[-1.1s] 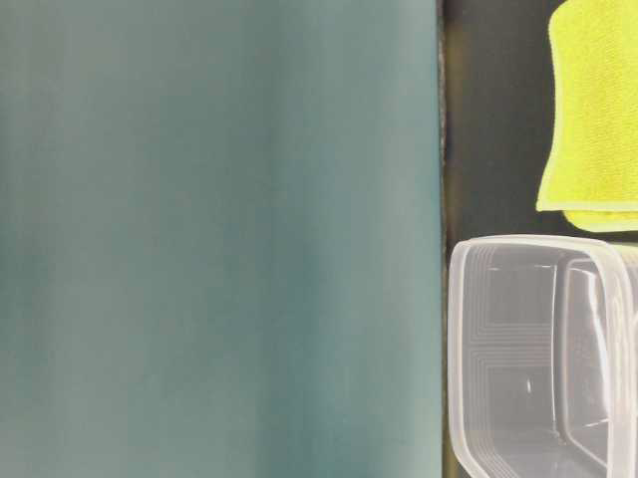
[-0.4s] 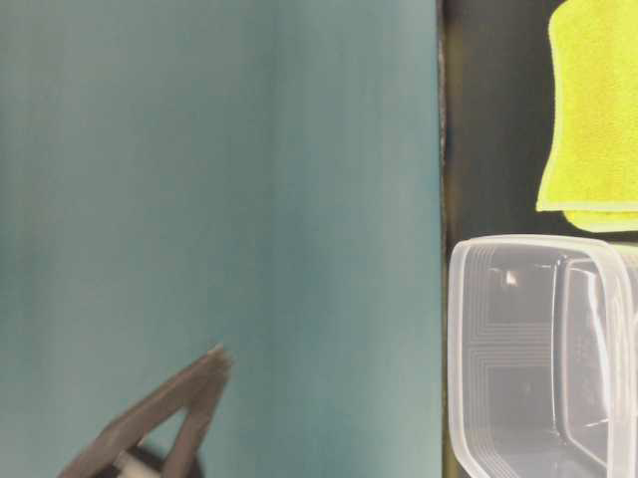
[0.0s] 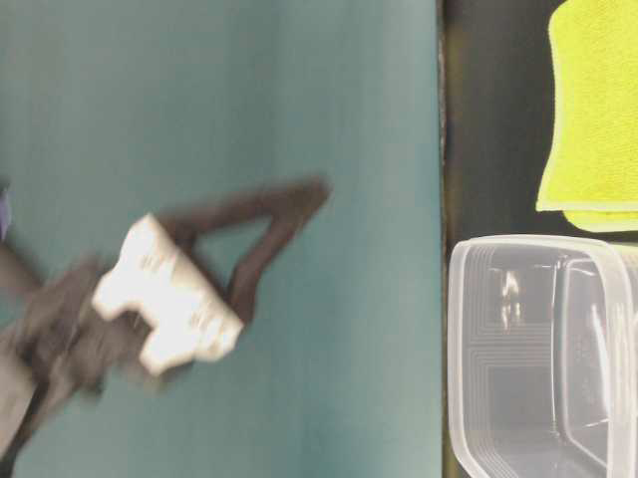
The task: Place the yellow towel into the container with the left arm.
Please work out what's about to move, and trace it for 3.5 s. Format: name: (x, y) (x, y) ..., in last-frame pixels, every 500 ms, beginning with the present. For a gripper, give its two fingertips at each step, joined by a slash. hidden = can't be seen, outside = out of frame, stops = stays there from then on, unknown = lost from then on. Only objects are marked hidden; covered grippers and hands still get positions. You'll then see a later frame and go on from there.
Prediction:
yellow towel: (600, 115) (600, 115) (602, 114) (462, 133) (378, 276) (430, 360) (499, 362) (568, 364)
black robot gripper: (328, 191)/(322, 180) (584, 78)/(581, 64) (636, 92)/(636, 70) (441, 133)/(439, 120) (331, 296)/(325, 286) (314, 398)/(306, 387) (263, 416)/(256, 405) (212, 433)/(206, 422)

